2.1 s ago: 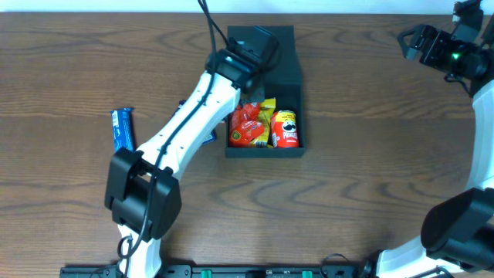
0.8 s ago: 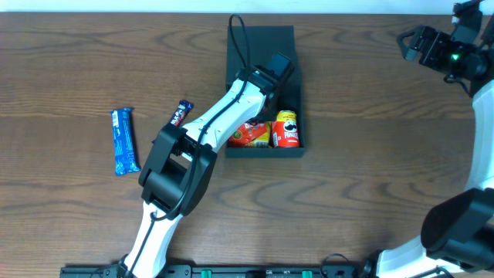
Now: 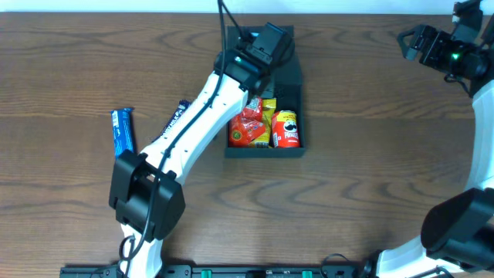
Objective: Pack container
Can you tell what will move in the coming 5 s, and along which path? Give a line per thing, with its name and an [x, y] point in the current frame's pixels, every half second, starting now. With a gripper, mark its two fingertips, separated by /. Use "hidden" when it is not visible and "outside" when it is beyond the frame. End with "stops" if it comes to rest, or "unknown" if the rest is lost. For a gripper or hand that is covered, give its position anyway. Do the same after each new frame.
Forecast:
small blue box with barcode: hidden [199, 138] [199, 138] [199, 138] [199, 142] [200, 143] [201, 143] [202, 128] [231, 114] [266, 101] [288, 95]
robot's left gripper: [251, 80]/[251, 80] [186, 77]/[194, 78] [197, 129]/[210, 137] [199, 122]/[213, 138] [197, 131]/[210, 147] [200, 130]/[211, 144] [202, 132]/[210, 140] [203, 118]/[211, 125] [224, 70]/[233, 79] [282, 74]/[285, 86] [296, 84]/[297, 97]
robot's right gripper: [400, 36]/[431, 49] [400, 36]/[431, 49] [400, 36]/[431, 49] [396, 37]/[428, 49] [396, 38]/[428, 50] [396, 38]/[427, 51] [396, 38]/[427, 51] [396, 39]/[427, 51] [394, 38]/[425, 50] [393, 48]/[425, 60] [390, 54]/[423, 64]

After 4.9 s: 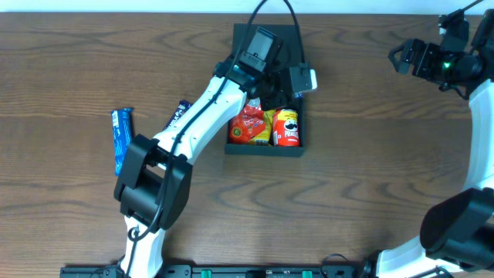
black box with open lid: [266, 90] [266, 90] [266, 90] [266, 90] [266, 90] [265, 90] [261, 90] [257, 90] stops
yellow snack bag: [265, 121] [265, 121] [265, 121] [265, 121] [265, 121] [263, 121] [259, 122] [255, 122] stops
small blue box with barcode: [289, 94] [287, 98] [286, 101] [286, 101] [286, 100] [284, 100] [281, 100] [276, 100] stops
robot's left gripper: [295, 83]/[296, 96] [292, 81]/[294, 100] [285, 63]/[295, 94] [226, 59]/[227, 59] [190, 101]/[190, 101] [190, 105]/[191, 105] [182, 103]/[183, 103] [182, 104]/[183, 104] [180, 107]/[180, 107] [182, 108]/[183, 108] [168, 115]/[168, 115]
robot's right gripper: [390, 54]/[423, 64] [390, 56]/[423, 65] [389, 57]/[422, 66] [398, 60]/[413, 64] [340, 85]/[340, 85] [304, 100]/[304, 100] [300, 99]/[300, 99] [296, 98]/[296, 98] [300, 96]/[300, 96] [319, 92]/[319, 92] [318, 92]/[319, 93]

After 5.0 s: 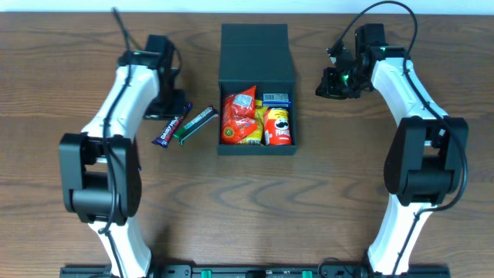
long blue cookie pack: [124, 141] [124, 141] [124, 141] [124, 141] [125, 141] [135, 124] [160, 106] [228, 94] [232, 110] stops
robot's left gripper: [168, 115]/[168, 115] [123, 129]/[123, 129] [107, 139]/[135, 132] [107, 142]/[136, 135] [116, 141]/[130, 137] [119, 140]/[132, 136] [158, 99]/[173, 99] [232, 93]/[246, 93] [230, 107]/[244, 105] [226, 103]/[250, 102] [232, 91]/[233, 91]
robot's right gripper: [318, 92]/[319, 93] [318, 92]/[319, 92] [317, 93]/[319, 94] [317, 98]/[319, 98] [317, 98]/[319, 98] [317, 95]/[319, 96] [329, 85]/[332, 85] [338, 84]/[341, 85] stops

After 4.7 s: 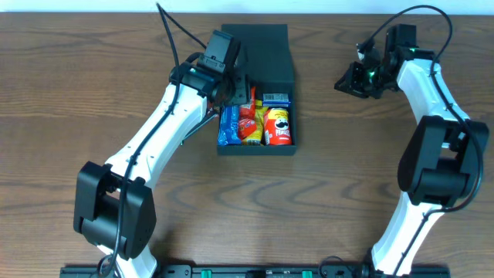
robot's left gripper: [226, 91]/[249, 90] [232, 95]/[233, 95] [233, 100]/[234, 100] [233, 103]/[234, 103] [229, 105]/[230, 105] [228, 86]/[229, 86] [168, 88]/[173, 88] [152, 111]/[177, 119] [159, 109]/[182, 118] [162, 107]/[184, 117] [165, 112]/[183, 120]

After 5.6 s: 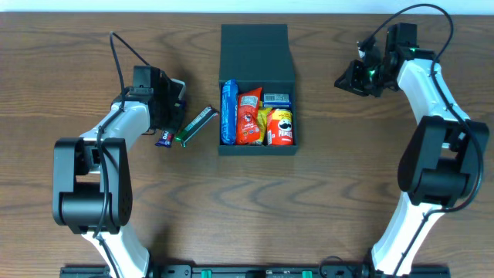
purple Dairy Milk bar: [171, 123] [183, 95] [237, 87] [244, 112] stops
robot's left gripper: [170, 114]/[177, 116] [166, 80]/[174, 80] [247, 84]/[255, 86] [243, 103]/[251, 103] [239, 103]/[256, 103] [206, 67]/[224, 76] [189, 105]/[206, 119] [190, 105]/[209, 123] [189, 108]/[209, 125] [192, 112]/[209, 126] [194, 116]/[204, 124]

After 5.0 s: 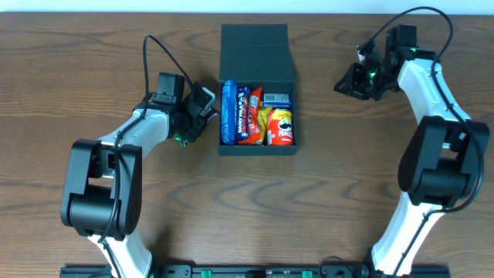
green snack bar: [195, 126] [193, 126] [189, 110] [220, 113] [252, 116] [264, 118] stops
robot's left gripper: [194, 116]/[204, 124] [194, 117]/[200, 122] [189, 103]/[196, 106] [236, 70]/[242, 72] [266, 102]/[273, 103] [266, 106]/[273, 107] [258, 102]/[283, 103] [224, 54]/[245, 57] [148, 48]/[174, 42] stops
robot's right gripper: [337, 88]/[341, 90] [337, 88]/[341, 90] [337, 88]/[341, 89] [338, 83]/[343, 85] [345, 77]/[351, 80] [345, 77]/[351, 80] [345, 78]/[351, 81] [339, 84]/[339, 84] [290, 95]/[290, 95] [268, 119]/[268, 119] [267, 133]/[267, 133]

